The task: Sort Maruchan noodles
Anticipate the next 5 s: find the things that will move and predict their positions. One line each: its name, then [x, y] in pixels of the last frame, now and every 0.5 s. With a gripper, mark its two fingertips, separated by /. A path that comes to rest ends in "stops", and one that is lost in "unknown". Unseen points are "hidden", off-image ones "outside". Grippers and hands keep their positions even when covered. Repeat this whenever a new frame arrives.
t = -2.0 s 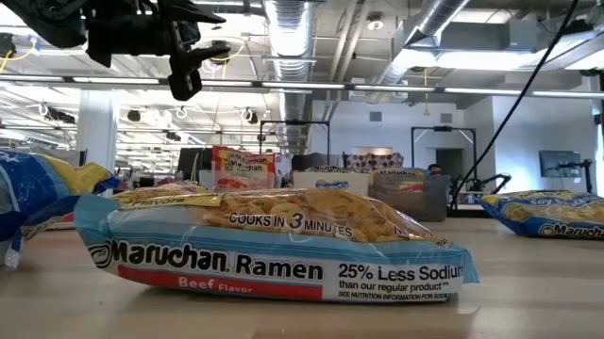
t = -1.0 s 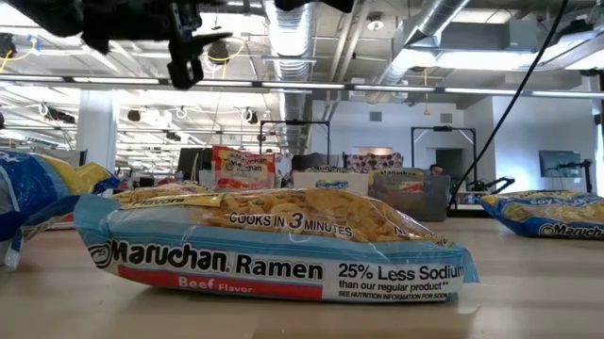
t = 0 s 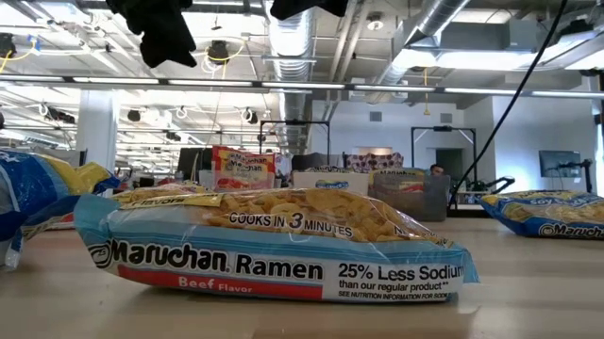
light blue beef ramen packet: [162, 206] [162, 206] [162, 206] [162, 206] [162, 207] [161, 207] [160, 207] [160, 206] [171, 201] [182, 197] [194, 194]
robot's left gripper: [196, 63]/[195, 50] [184, 57]/[183, 44] [156, 92]/[153, 81] [146, 143]/[140, 135] [165, 162]/[161, 158] [171, 192]/[165, 190] [163, 210]/[158, 209] [161, 207]/[161, 207] [185, 183]/[185, 183] [193, 179]/[193, 179] [201, 175]/[201, 174]
robot's right gripper: outside/[278, 17] outside/[277, 21] outside/[277, 22] outside/[278, 19] outside/[279, 19] outside/[279, 18] outside/[279, 18] [276, 2]/[280, 37] [320, 88]/[321, 97] [383, 94]/[382, 95] [398, 77]/[400, 82]

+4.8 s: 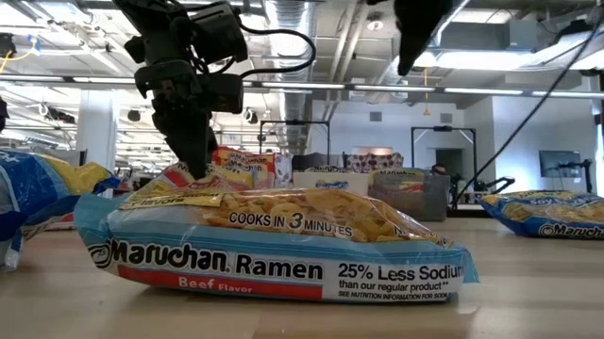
light blue beef ramen packet: [190, 195] [200, 193] [211, 192] [216, 193] [219, 200] [221, 197] [242, 179] [263, 162] [266, 157] [265, 156] [271, 159]
robot's left gripper: [200, 175]/[200, 175] [211, 170]/[211, 170] [221, 165]/[221, 165] [225, 174]/[225, 174] [226, 181]/[226, 181] [228, 178]/[228, 178] [255, 153]/[255, 153] [273, 130]/[273, 130] [272, 128]/[272, 128] [275, 130]/[275, 130] [277, 128]/[275, 123]
robot's right gripper: [400, 74]/[401, 76] [391, 96]/[395, 104] [352, 126]/[354, 134] [305, 149]/[309, 153] [287, 140]/[291, 144] [284, 138]/[288, 143] [279, 128]/[281, 137] [278, 127]/[281, 136] [281, 133]/[283, 138] [282, 136]/[282, 136] [286, 140]/[286, 140]

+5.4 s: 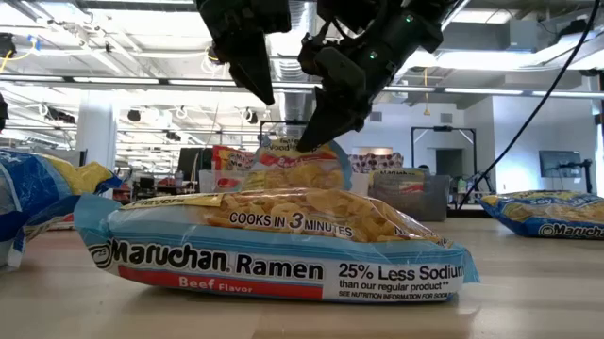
light blue beef ramen packet: [295, 170] [332, 152] [368, 134] [399, 147] [402, 168] [404, 185] [404, 187] [406, 191] stops
robot's left gripper: [271, 101]/[270, 95] [256, 51]/[256, 45] outside outside outside outside outside outside outside outside outside
robot's right gripper: [300, 150]/[300, 150] [327, 102]/[328, 102] [368, 115]/[368, 115] [394, 130]/[394, 129] [393, 149]/[393, 149] [395, 170]/[395, 169] [401, 174]/[399, 169] [394, 159]/[394, 153] [397, 146]/[397, 141] [436, 135]/[436, 135] [457, 118]/[456, 121]

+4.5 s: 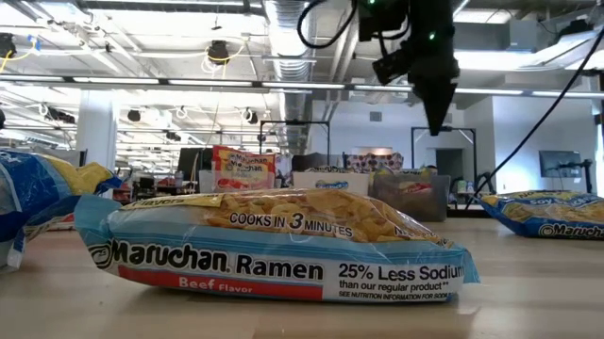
robot's left gripper: outside outside outside outside outside [110, 32]/outside [101, 91]/[64, 49] [79, 145]/[31, 105] [29, 207]/outside outside outside
robot's right gripper: [436, 135]/[436, 135] [457, 118]/[456, 121] [478, 108]/[474, 112] [454, 107]/[452, 110] [456, 106]/[454, 109] [449, 104]/[448, 109] [447, 104]/[446, 108] [446, 104]/[445, 108] [446, 103]/[445, 108] [440, 102]/[440, 107] [435, 100]/[435, 106]

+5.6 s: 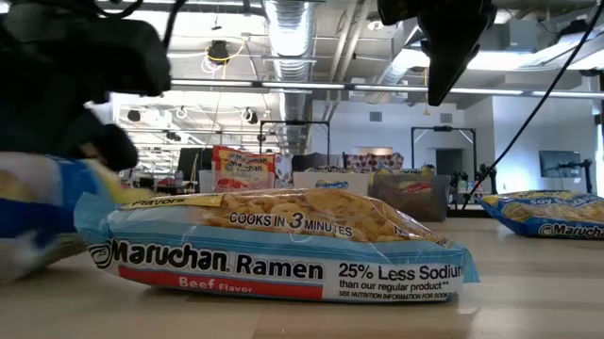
dark blue soy sauce ramen packet: [49, 211] [100, 187] [154, 174] [195, 172] [212, 165] [234, 153] [252, 142] [259, 134] [261, 130] [272, 136] [291, 129]
robot's left gripper: [20, 191]/[20, 191] [121, 147]/[121, 147] [165, 144]/[165, 144] [197, 143]/[197, 143] [209, 136]/[209, 136] [229, 122]/[229, 122] [246, 105]/[246, 105] [262, 90]/[262, 90] [268, 87]/[268, 87] [272, 76]/[269, 62] [252, 29]/[249, 10]
robot's right gripper: [435, 100]/[435, 106] [423, 106]/[424, 111] [380, 82]/[377, 93] [343, 71]/[341, 86] [293, 112]/[297, 121] [265, 90]/[270, 99] [273, 94]/[275, 106] [279, 102]/[281, 108] [280, 105]/[280, 105] [283, 104]/[283, 104] [306, 118]/[306, 119]

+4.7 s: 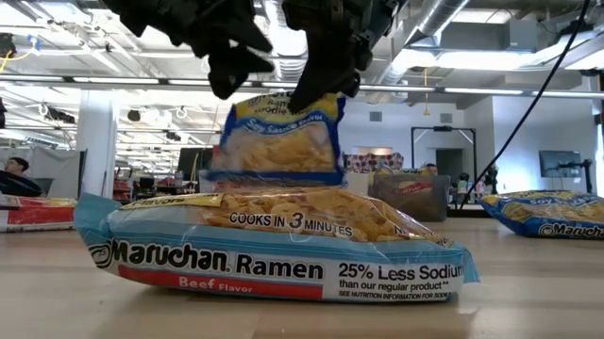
dark blue soy sauce ramen packet: [280, 140] [298, 122] [322, 123] [330, 148] [327, 169] [329, 169] [328, 168] [326, 170] [327, 179] stops
robot's left gripper: [272, 65]/[270, 49] [234, 15]/outside [221, 23]/[218, 3] [221, 23]/[218, 4] [218, 28]/[215, 9] [219, 31]/[217, 12] [219, 31]/[217, 13] [220, 34]/[218, 16] stops
robot's right gripper: [292, 110]/[292, 110] [310, 104]/[310, 104] [330, 104]/[331, 104] [336, 129]/[336, 129] [331, 151]/[331, 150] [336, 149]/[336, 149] [327, 146]/[327, 146] [327, 148]/[327, 148] [331, 163]/[331, 163] [332, 163]/[333, 163] [332, 152]/[337, 152]

